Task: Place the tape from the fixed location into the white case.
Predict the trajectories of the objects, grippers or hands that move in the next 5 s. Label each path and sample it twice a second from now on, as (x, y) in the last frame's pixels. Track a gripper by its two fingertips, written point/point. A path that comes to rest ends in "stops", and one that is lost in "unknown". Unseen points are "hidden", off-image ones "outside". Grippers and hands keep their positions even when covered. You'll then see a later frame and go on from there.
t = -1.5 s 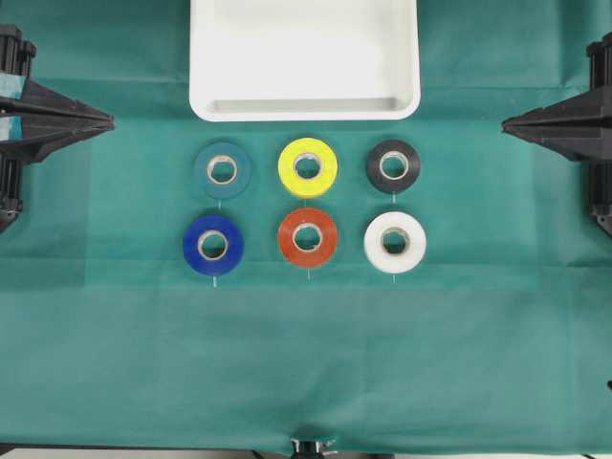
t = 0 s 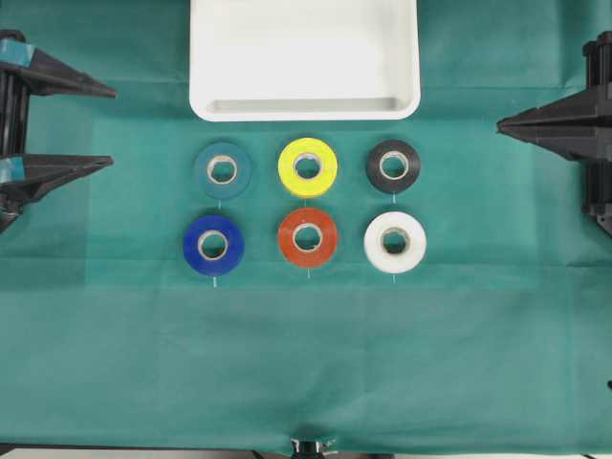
robot's left gripper: (112, 83)/(103, 171) (115, 85)/(107, 173) (114, 72)/(109, 160) (115, 72)/(110, 159) (165, 69)/(164, 154) (236, 65)/(238, 150) (242, 61)/(246, 145) (235, 81)/(242, 157) (216, 104)/(236, 171) (211, 102)/(233, 170) (211, 102)/(232, 170)

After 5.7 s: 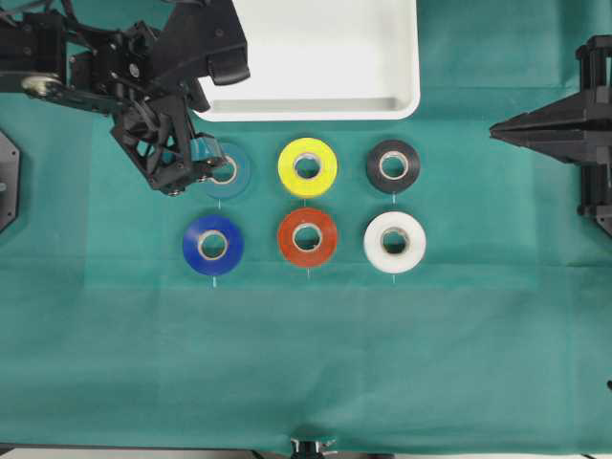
teal tape roll: (222, 169) (222, 169) (222, 169) (222, 169) (222, 169) (222, 169) (222, 169) (222, 169) (220, 165) (217, 155) (212, 144)
robot's left gripper: (213, 108)/(234, 175) (219, 129)/(242, 188) (227, 147)/(250, 204) (226, 159)/(251, 213) (228, 166)/(252, 219) (230, 167)/(253, 220) (233, 174)/(249, 212) (238, 188)/(243, 200) (236, 185)/(241, 198) (230, 176)/(235, 190) (223, 164)/(229, 180)

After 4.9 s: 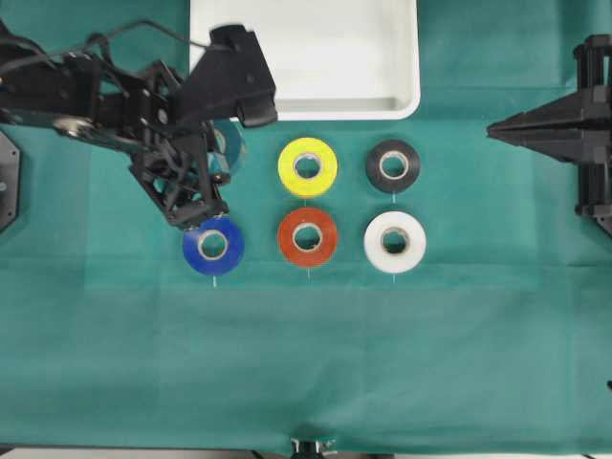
teal tape roll: (213, 146) (205, 135) (198, 125) (198, 125) (197, 116) (191, 80) (181, 25) (210, 9) (269, 2) (295, 0) (295, 5)
robot's left gripper: (226, 169)/(231, 184) (211, 153)/(216, 169) (210, 152)/(215, 169) (210, 152)/(215, 169) (210, 151)/(215, 168) (208, 98)/(214, 114) (196, 32)/(205, 47) (223, 27)/(231, 42) (301, 5)/(309, 21) outside/(325, 16) (318, 1)/(325, 17)

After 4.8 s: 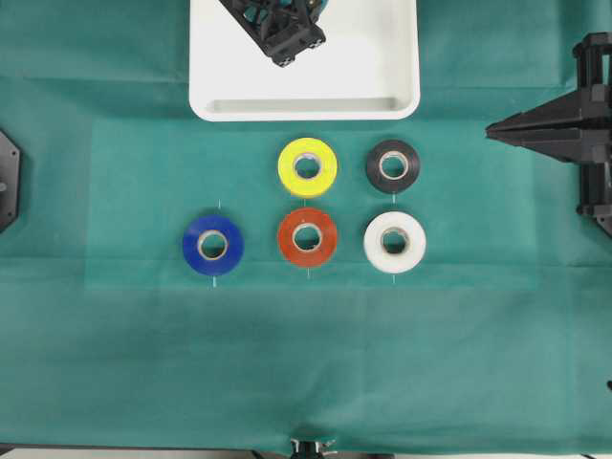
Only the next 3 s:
teal tape roll: (295, 0) (294, 12) (292, 24) (292, 34) (295, 39) stops
robot's left gripper: (318, 0)/(325, 16) (314, 26)/(321, 41) (318, 44)/(324, 56) (315, 48)/(321, 60) (319, 49)/(324, 61) (309, 30)/(333, 80) (303, 33)/(326, 81)

